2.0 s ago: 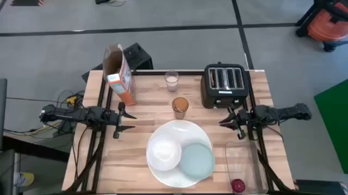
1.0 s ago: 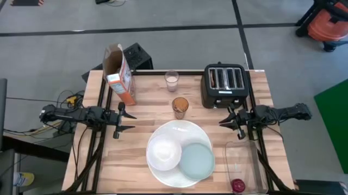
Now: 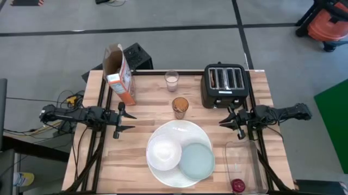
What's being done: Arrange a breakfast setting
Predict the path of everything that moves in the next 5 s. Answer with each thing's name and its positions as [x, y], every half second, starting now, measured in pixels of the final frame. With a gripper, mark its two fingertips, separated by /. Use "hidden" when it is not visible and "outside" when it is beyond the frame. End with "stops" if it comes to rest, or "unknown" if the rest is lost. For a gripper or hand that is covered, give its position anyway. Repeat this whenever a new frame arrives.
robot's left gripper: [137, 120]/[136, 127] [137, 119]/[136, 126] [137, 119]/[136, 126] [137, 118]/[136, 125] [137, 117]/[136, 124] [137, 113]/[137, 120] [137, 115]/[137, 122] [137, 115]/[137, 121] [137, 118]/[136, 125] [135, 117]/[133, 124] [136, 111]/[135, 119]
robot's right gripper: [220, 125]/[219, 123] [220, 125]/[219, 123] [220, 125]/[219, 123] [220, 125]/[219, 123] [220, 125]/[219, 123] [220, 125]/[219, 123] [220, 122]/[220, 120] [220, 122]/[220, 120] [220, 122]/[220, 120] [220, 122]/[220, 120] [224, 119]/[223, 116]

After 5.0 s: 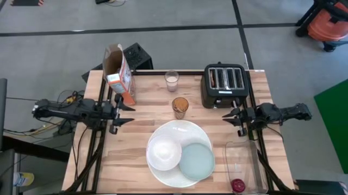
spoon with teal handle: [178, 110] [178, 110] [178, 110] [178, 110] [178, 110] [178, 109] [176, 104] [178, 101] [180, 98] [181, 93] [179, 92]
amber cup: [180, 108] [180, 108] [180, 108] [180, 108] [181, 108] [181, 108] [179, 102] [182, 98] [185, 94] [187, 91] [187, 91]
robot's left gripper: [136, 111]/[135, 119] [156, 107]/[156, 116] [173, 104]/[172, 111] [175, 102]/[172, 109] [177, 103]/[174, 110] [177, 104]/[174, 109] [177, 105]/[177, 106] [179, 104]/[179, 105] [181, 101]/[181, 101] [182, 96]/[181, 97] [178, 96]/[178, 96]

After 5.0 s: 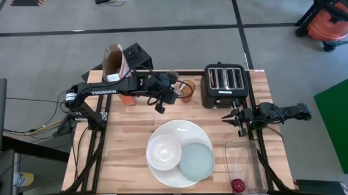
spoon with teal handle: [179, 92] [177, 91] [164, 99] hidden [135, 145] [138, 150] [141, 150] [143, 147] [141, 145] [143, 147] [139, 146]
robot's left gripper: [178, 96]/[178, 96] [176, 97]/[176, 98] [164, 109]/[164, 109] [146, 126]/[146, 126] [139, 145]/[139, 145] [141, 155]/[141, 155] [143, 159]/[143, 159] [141, 160]/[141, 161] stops

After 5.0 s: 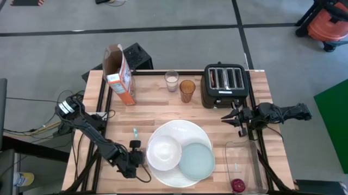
robot's left gripper: [143, 160]/[143, 162] [147, 161]/[147, 163] [145, 162]/[145, 167] [143, 159]/[142, 164] [132, 156]/[132, 162] [123, 146]/[124, 151] [124, 132]/[125, 137] [129, 130]/[130, 135] [138, 132]/[139, 136] [136, 145]/[137, 149] [135, 151]/[136, 156]

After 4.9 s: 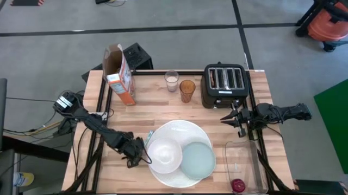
spoon with teal handle: [145, 147] [144, 147] [142, 148] [138, 150] [138, 150] [138, 150] [138, 150] [139, 150] stops
robot's left gripper: [136, 151]/[137, 156] [138, 156]/[139, 161] [134, 160]/[135, 165] [136, 164]/[136, 169] [130, 158]/[131, 163] [125, 160]/[126, 165] [125, 161]/[125, 166] [127, 162]/[128, 167] [131, 162]/[132, 167] [125, 152]/[125, 158] [145, 128]/[146, 133]

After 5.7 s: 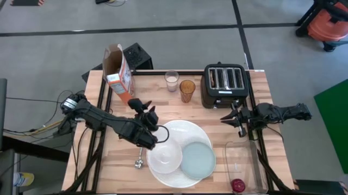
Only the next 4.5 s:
robot's left gripper: [151, 101]/[154, 105] [150, 98]/[154, 102] [140, 90]/[144, 95] [134, 89]/[139, 94] stops
robot's right gripper: [221, 122]/[221, 119] [228, 119]/[227, 116] [232, 115]/[231, 113] [221, 120]/[219, 112] [222, 127]/[218, 120] [220, 125]/[217, 118] [216, 124]/[214, 117] [217, 128]/[213, 120] [218, 131]/[213, 118] [215, 129]/[210, 117]

